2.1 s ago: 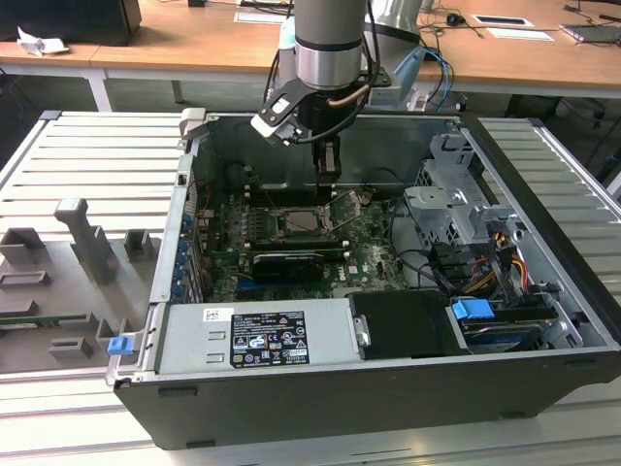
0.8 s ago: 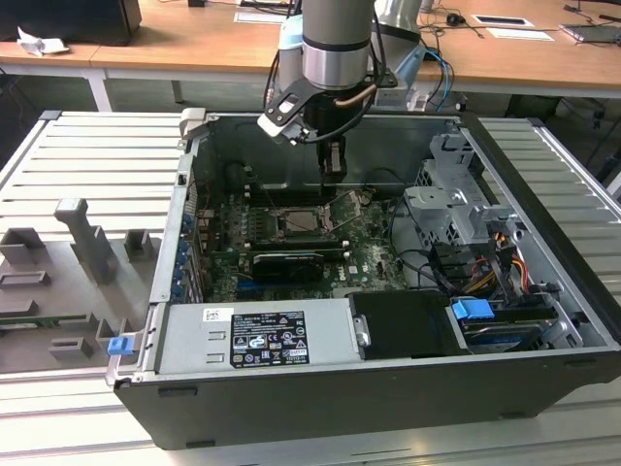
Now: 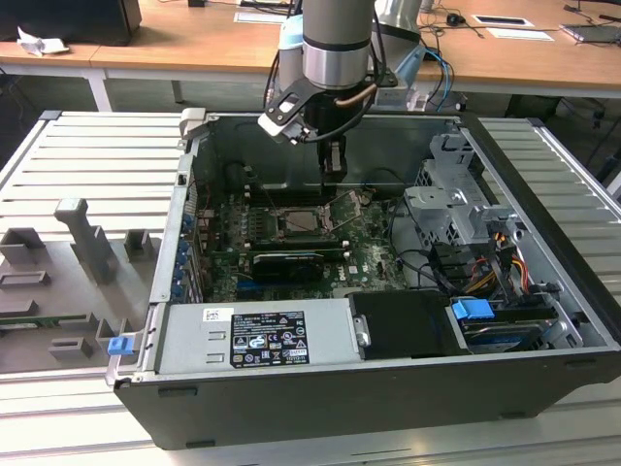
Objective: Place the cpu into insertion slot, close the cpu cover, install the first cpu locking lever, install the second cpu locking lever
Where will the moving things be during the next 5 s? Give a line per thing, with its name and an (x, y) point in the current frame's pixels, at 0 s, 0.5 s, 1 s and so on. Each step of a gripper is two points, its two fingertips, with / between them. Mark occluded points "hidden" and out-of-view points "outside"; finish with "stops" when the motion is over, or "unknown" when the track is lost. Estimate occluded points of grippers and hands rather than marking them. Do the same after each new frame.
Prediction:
gripper: (328, 198)/(328, 197) (328, 197)/(328, 197) (328, 196)/(328, 196) (330, 195)/(330, 195) (333, 195)/(333, 195) (336, 195)/(336, 195) (338, 195)/(338, 195) (342, 195)/(342, 195) (346, 195)/(346, 195) (353, 196)/(353, 196) (360, 197)/(360, 197)

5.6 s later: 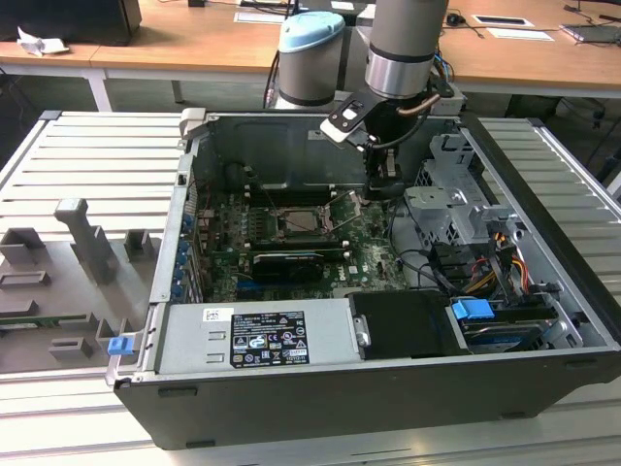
metal CPU socket cover: (342, 211) (341, 210) (341, 210) (341, 210) (339, 209) (337, 208) (334, 207) (332, 206) (330, 206) (325, 208) (318, 212)
gripper: (371, 201)/(371, 201) (370, 206)/(370, 205) (367, 206)/(366, 206) (366, 206)/(366, 206) (364, 206)/(364, 206) (359, 206)/(359, 206) (355, 206)/(355, 206) (352, 206)/(352, 206) (349, 206)/(349, 206) (345, 207)/(345, 206) (337, 207)/(337, 206)

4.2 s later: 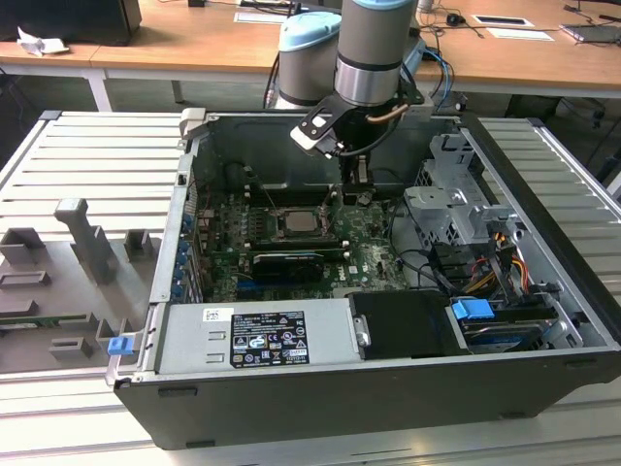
metal CPU socket cover: (329, 206) (322, 209) (316, 213) (309, 217) (303, 220) stops
gripper: (348, 206)/(348, 206) (341, 207)/(341, 206) (336, 207)/(336, 207) (325, 207)/(325, 207) (320, 207)/(320, 207) (313, 210)/(313, 210) (305, 213)/(305, 212) (303, 213)/(303, 213) (303, 213)/(303, 213) (303, 209)/(303, 209) (304, 203)/(303, 203)

